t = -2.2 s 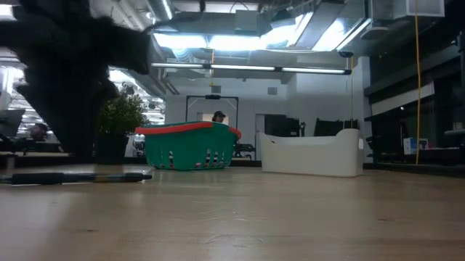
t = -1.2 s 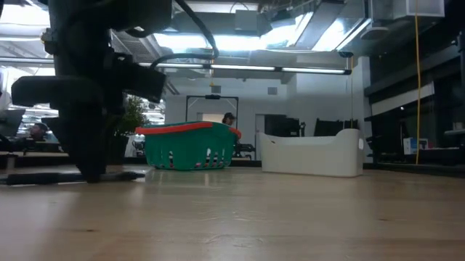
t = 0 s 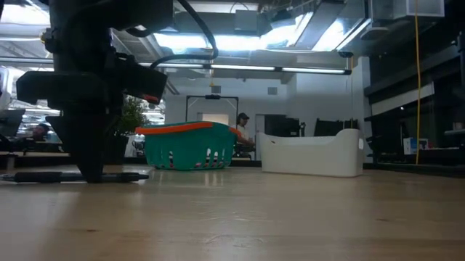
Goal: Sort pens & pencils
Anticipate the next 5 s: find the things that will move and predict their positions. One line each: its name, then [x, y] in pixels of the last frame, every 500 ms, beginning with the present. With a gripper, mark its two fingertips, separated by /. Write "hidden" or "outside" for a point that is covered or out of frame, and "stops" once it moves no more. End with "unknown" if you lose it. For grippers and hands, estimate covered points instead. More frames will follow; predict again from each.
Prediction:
black pen: [74, 177] [137, 152] [200, 140] [253, 130] [279, 108] [285, 111] [296, 128] [315, 125] [314, 138] hidden hidden
robot's left gripper: [95, 185]/[94, 186] [137, 170]/[137, 170] [221, 129]/[222, 129] [266, 131]/[267, 132] [282, 106]/[282, 106] [284, 113]/[283, 114] [307, 125]/[307, 126] [321, 123]/[321, 124] [320, 137]/[320, 138] [321, 138]/[319, 142] [302, 101]/[302, 104]

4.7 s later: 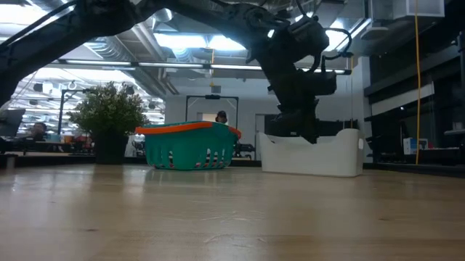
robot's left gripper: [319, 137]/[317, 141] [281, 56]/[282, 57] outside outside [107, 44]/[107, 43] [165, 80]/[165, 79] [167, 97]/[167, 97] [144, 127]/[144, 127] [146, 126]/[146, 125] [151, 112]/[150, 111] [150, 113]/[150, 112]
robot's right gripper: outside outside outside outside [423, 47]/[422, 49] [410, 86]/[410, 87] [399, 64]/[399, 65] [399, 60]/[399, 62] [399, 70]/[399, 71] [394, 84]/[394, 85] [394, 91]/[394, 93]

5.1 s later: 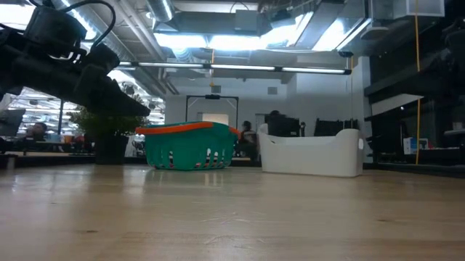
robot's left gripper: [150, 113]/[150, 112] [150, 104]/[150, 103] [144, 55]/[144, 53] [124, 21]/[124, 18] [114, 8]/[114, 5] [129, 47]/[129, 45] [130, 69]/[130, 67] stops
robot's right gripper: [394, 91]/[394, 93] [392, 92]/[393, 94] [398, 98]/[400, 101] [405, 99]/[407, 101] [407, 99]/[410, 102] [407, 99]/[410, 102] [407, 99]/[410, 102] [406, 98]/[409, 101] [401, 97]/[404, 97] [402, 96]/[405, 97] [422, 97]/[426, 98]

